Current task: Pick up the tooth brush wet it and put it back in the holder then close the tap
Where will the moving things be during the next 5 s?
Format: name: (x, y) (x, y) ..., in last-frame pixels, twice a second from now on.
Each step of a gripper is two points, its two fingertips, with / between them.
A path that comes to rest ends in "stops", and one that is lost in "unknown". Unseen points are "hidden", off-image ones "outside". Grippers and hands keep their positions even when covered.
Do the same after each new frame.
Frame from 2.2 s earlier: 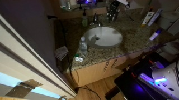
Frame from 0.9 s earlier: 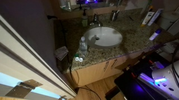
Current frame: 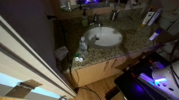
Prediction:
toothbrush: (115, 7) (114, 11) (113, 12) stops
gripper: (115, 2)/(115, 2) (114, 6)/(114, 6) (114, 8)/(114, 7) (114, 9)/(114, 8) (117, 5)/(115, 0) outside outside (119, 5)/(110, 1) (114, 9)/(106, 5) (104, 11)/(97, 7) (103, 13)/(95, 9)

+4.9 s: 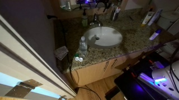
gripper: (103, 12)/(96, 8) (102, 16)/(95, 13) (102, 16)/(95, 14) (101, 15)/(95, 14) (98, 16)/(95, 15) (97, 16)/(97, 16) (101, 14)/(98, 13) (107, 10)/(100, 7) (103, 16)/(95, 16) (97, 16)/(90, 16) (98, 16)/(91, 16)

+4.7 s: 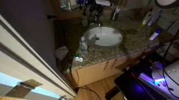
gripper: (97, 17)/(91, 16) (98, 16)/(91, 16) (99, 15)/(92, 14) (100, 16)/(92, 15) (100, 16)/(93, 15) (96, 17)/(94, 17) (97, 17)/(94, 17) (99, 16)/(97, 16) (100, 17)/(97, 17) (100, 16)/(93, 15) (99, 16)/(93, 16)

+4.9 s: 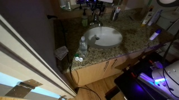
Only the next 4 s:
gripper: (99, 16)/(93, 15) (97, 16)/(94, 16) (96, 16)/(94, 16) (98, 19)/(96, 19) (99, 19)/(97, 20) (99, 19)/(97, 20) (99, 19)/(97, 20) (101, 22)/(97, 22) (109, 19)/(102, 18)

